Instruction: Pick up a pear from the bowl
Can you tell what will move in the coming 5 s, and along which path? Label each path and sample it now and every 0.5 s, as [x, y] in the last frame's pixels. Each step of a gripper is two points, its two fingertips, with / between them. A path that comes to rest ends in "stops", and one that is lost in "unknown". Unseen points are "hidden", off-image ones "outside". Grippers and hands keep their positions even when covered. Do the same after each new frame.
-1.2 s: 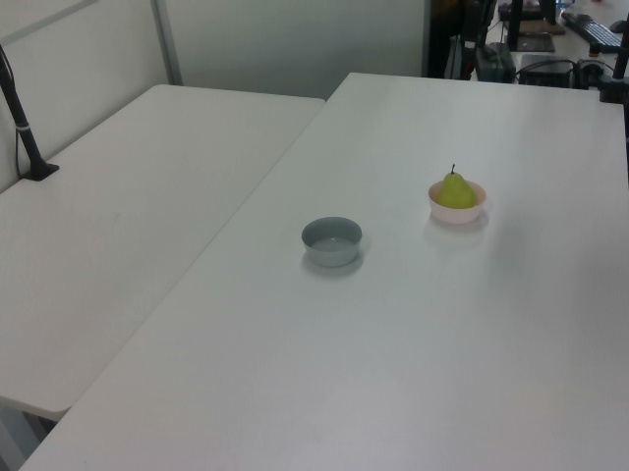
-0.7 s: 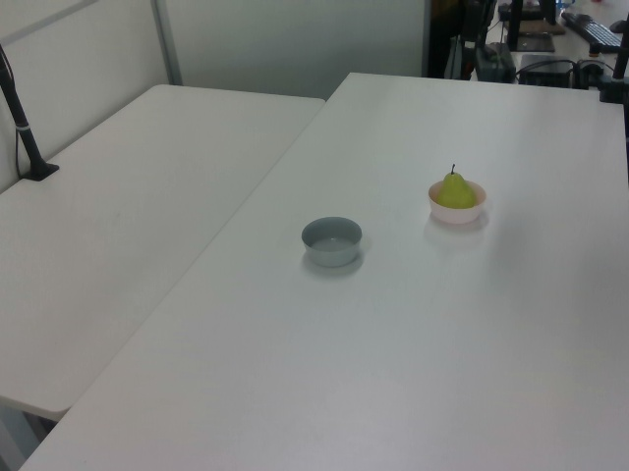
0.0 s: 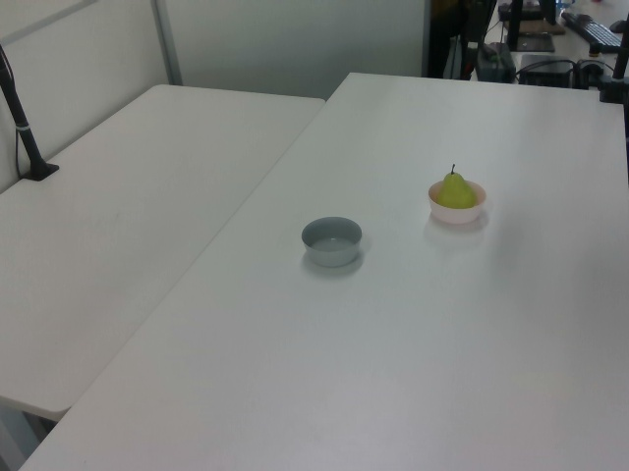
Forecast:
green pear: [456, 194] [456, 194] [456, 194] [456, 194] [456, 194] [456, 194] [455, 193] [455, 165] [455, 117] [458, 75] [475, 60]
gripper: [477, 47]/[471, 62] [476, 72]/[481, 90] [468, 117]/[474, 137] [461, 153]/[466, 174] [456, 173]/[461, 193] [453, 189]/[457, 207] [451, 190]/[455, 205] [447, 174]/[450, 189] [451, 115]/[453, 129] [456, 71]/[454, 84] [474, 56]/[472, 68]

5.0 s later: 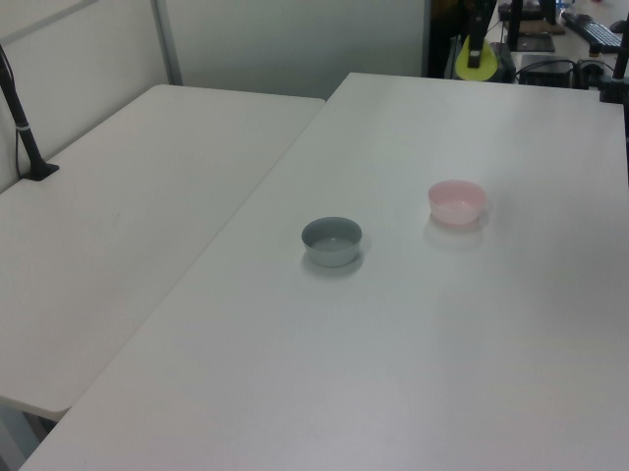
green pear: [476, 59] [489, 59] [486, 83] [480, 113] [477, 128] stops
gripper: [475, 55]/[473, 67] [488, 43]/[487, 55] [488, 82]/[485, 93] [481, 110]/[477, 123] [477, 126]/[472, 138] [478, 123]/[471, 139] [475, 111]/[467, 129] [482, 76]/[471, 91] [493, 48]/[475, 61] [493, 40]/[468, 50] [489, 37]/[470, 49]

